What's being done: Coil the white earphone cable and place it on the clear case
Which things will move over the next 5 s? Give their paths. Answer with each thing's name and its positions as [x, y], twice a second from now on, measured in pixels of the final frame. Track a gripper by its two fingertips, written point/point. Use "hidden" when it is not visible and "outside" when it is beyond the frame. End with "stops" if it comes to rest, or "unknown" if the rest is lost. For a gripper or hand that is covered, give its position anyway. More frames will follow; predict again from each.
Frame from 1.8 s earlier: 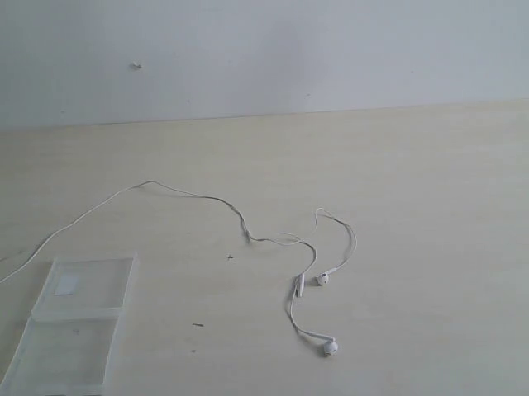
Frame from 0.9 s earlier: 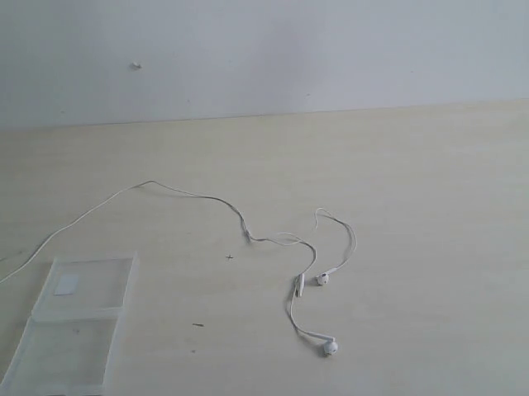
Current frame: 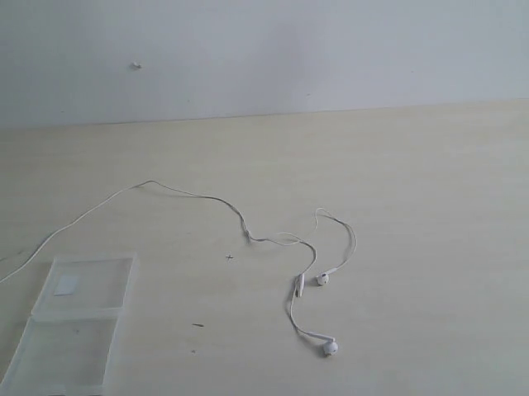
robot's left gripper: outside [21, 88]/[22, 88] [103, 104]/[130, 113] [131, 148]/[160, 163] [130, 154]/[157, 172] [135, 165]/[160, 184] [142, 169]/[159, 182] [146, 167]/[148, 168] [137, 154]/[158, 173] [140, 162]/[160, 181] [141, 172]/[156, 191]

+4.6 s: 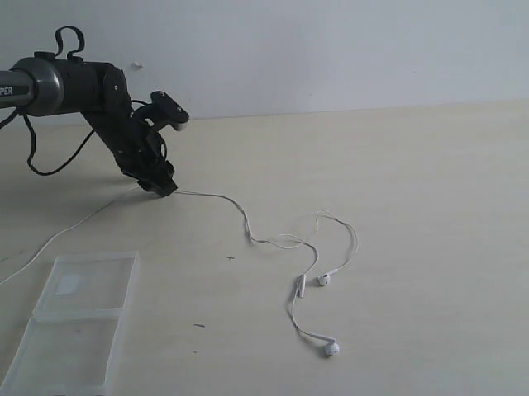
white earphone cable: [239, 236] [239, 236] [239, 238] [239, 237] [239, 237] [239, 237] [239, 237] [239, 235] [230, 227] [186, 192] [149, 155]
robot's left gripper: [140, 162]/[161, 181] [141, 172]/[156, 191] [143, 190]/[147, 197] [140, 176]/[147, 195] [147, 151]/[150, 177] [150, 155]/[154, 187] [151, 169]/[154, 190] [149, 192]/[149, 193] [152, 156]/[153, 157] [64, 36]/[65, 37] outside

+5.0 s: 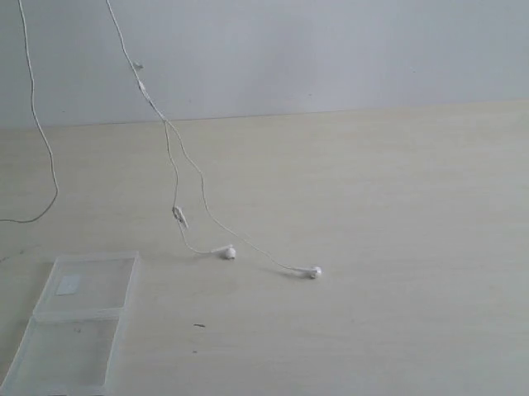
white earphone cable: [154, 157] [85, 131] [57, 122] [42, 149] [24, 181] [44, 195] [25, 195] [36, 198] [25, 194] stops

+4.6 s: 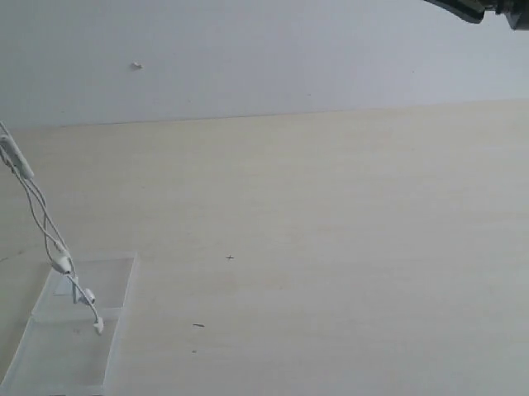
white earphone cable: [31, 198] [25, 196] [19, 193] [29, 196] [25, 194] [27, 198] [31, 200] [22, 196] stops
robot's right gripper: outside outside outside outside outside outside outside outside [0, 39]/[55, 16] outside outside

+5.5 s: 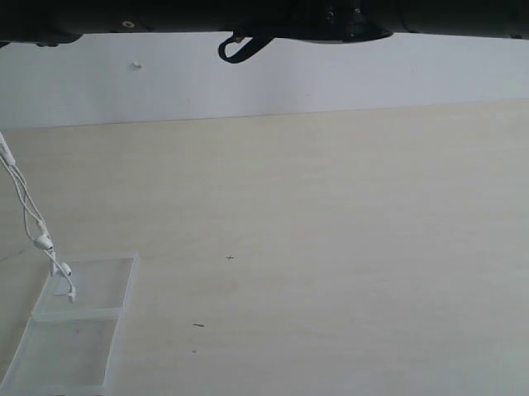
white earphone cable: [21, 196] [28, 192] [28, 193] [29, 190] [30, 184] [32, 171] [35, 162] [46, 150] [70, 134] [92, 122] [105, 138]

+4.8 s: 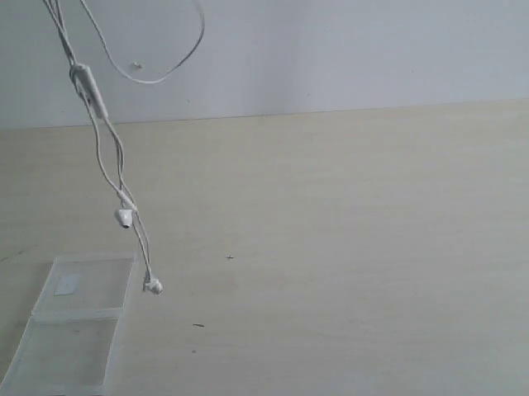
white earphone cable: [103, 120] [107, 165] [107, 163] [110, 162] [112, 165] [105, 166] [95, 172] [85, 186] [80, 189] [62, 200] [70, 220]
robot's left gripper: outside outside outside outside outside outside outside outside/[7, 76] [7, 47]/[8, 52] outside outside
robot's right gripper: outside [67, 20]/[70, 19] [73, 33]/[75, 31] [69, 23]/[71, 21] [55, 1]/outside outside outside outside outside outside outside/[42, 40]

